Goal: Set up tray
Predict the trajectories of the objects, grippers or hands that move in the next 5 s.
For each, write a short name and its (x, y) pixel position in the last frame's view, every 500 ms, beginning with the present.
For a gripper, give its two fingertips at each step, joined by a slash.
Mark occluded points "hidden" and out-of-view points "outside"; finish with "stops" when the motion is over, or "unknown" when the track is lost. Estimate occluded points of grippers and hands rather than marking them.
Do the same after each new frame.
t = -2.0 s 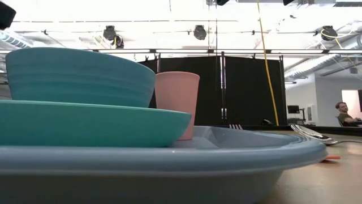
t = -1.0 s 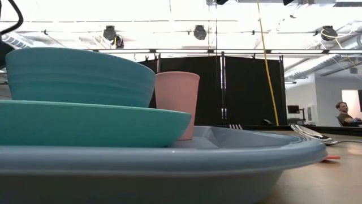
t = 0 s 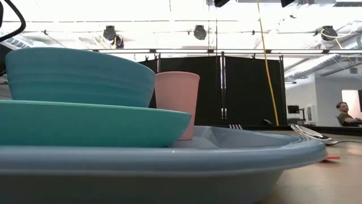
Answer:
left gripper: outside outside outside outside (14, 119)/(3, 119) (19, 119)/(5, 119) (24, 119)/(8, 119) (27, 118)/(10, 119) (30, 116)/(13, 119) (33, 114)/(16, 119) (36, 114)/(19, 119)

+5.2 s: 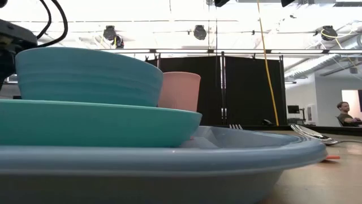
blue ribbed bowl: (89, 86) (89, 86) (89, 86) (89, 86) (89, 86) (92, 85) (105, 85) (106, 85) (108, 84) (110, 84) (107, 78)
teal plate: (90, 126) (90, 126) (90, 126) (90, 126) (90, 126) (93, 126) (103, 125) (105, 125) (107, 125) (110, 124) (111, 122)
blue-grey tray: (147, 165) (147, 165) (147, 165) (147, 165) (147, 165) (147, 165) (147, 165) (147, 165) (147, 166) (148, 166) (155, 168)
left gripper: (37, 113)/(20, 119) (37, 113)/(20, 119) (41, 111)/(27, 119) (45, 106)/(33, 117) (54, 98)/(44, 112) (67, 89)/(58, 107) (85, 82)/(76, 102) (85, 82)/(76, 102) (85, 83)/(77, 102) (87, 84)/(78, 103) (82, 81)/(74, 100)

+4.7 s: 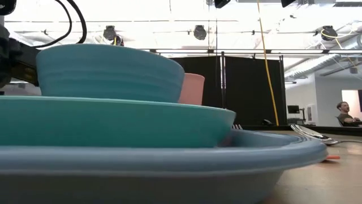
blue ribbed bowl: (111, 84) (105, 74) (101, 67) (103, 67) (114, 67) (125, 67) (125, 67) (126, 67) stops
teal plate: (111, 124) (112, 121) (112, 119) (114, 119) (122, 118) (133, 118) (133, 118) (134, 118) (137, 117) stops
pink cup: (182, 106) (181, 105) (181, 105) (182, 105) (186, 105) (191, 106) (191, 106) (191, 106) hidden hidden hidden
blue-grey tray: (148, 166) (160, 170) (170, 173) (171, 173) (175, 173) (180, 173) stops
left gripper: (88, 85)/(79, 103) (78, 79)/(70, 98) (69, 76)/(61, 95) (64, 85)/(55, 102) (71, 85)/(62, 102) (82, 82)/(74, 102) (82, 65)/(74, 85) (78, 90)/(70, 107) (76, 92)/(67, 107) (82, 68)/(73, 87) (71, 94)/(60, 109)

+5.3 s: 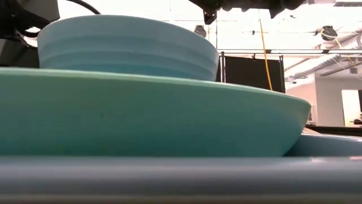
blue ribbed bowl: (128, 67) (141, 62) (144, 61) (148, 59) stops
teal plate: (137, 117) (156, 114) (162, 113) (167, 112) stops
blue-grey tray: (181, 175) (181, 180) (181, 182) stops
left gripper: (68, 108)/(57, 119) (74, 113)/(62, 122) (76, 113)/(65, 122) (79, 113)/(67, 122) (70, 84)/(54, 97) outside outside outside outside outside outside

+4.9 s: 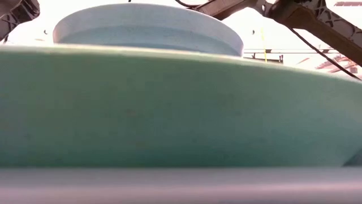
blue ribbed bowl: (148, 59) (148, 59) hidden hidden hidden hidden hidden (114, 48) (115, 52) (115, 58) (115, 58)
teal plate: (169, 112) (169, 112) (176, 91) (181, 71) (181, 63) (181, 56) (181, 58) (189, 86) (195, 102) stops
blue-grey tray: (181, 185) (181, 185) (181, 181) (181, 173) (181, 166) (181, 159) (181, 168) (181, 185) (181, 189) (181, 185) (181, 185)

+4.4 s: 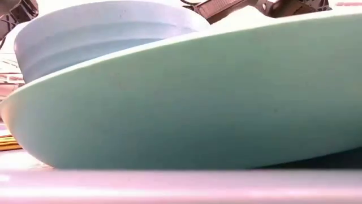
blue ribbed bowl: (115, 58) (115, 58) (115, 58) (115, 58) (115, 58) (115, 58) (115, 58) (113, 59) (111, 60) (107, 65) (107, 65)
teal plate: (195, 102) (195, 102) (195, 102) (195, 102) (195, 102) (195, 102) (195, 102) (194, 102) (192, 102) (188, 105) (188, 105)
blue-grey tray: (181, 185) (181, 185) (181, 185) (181, 185) (181, 185) (181, 185) (181, 185) (181, 183) (181, 181) (181, 176) (181, 176)
left gripper: outside outside outside outside outside (57, 127)/(37, 127) (57, 130)/(37, 130) (51, 130)/(33, 130) (45, 130)/(28, 130) (41, 127)/(24, 128) (48, 113)/(31, 117)

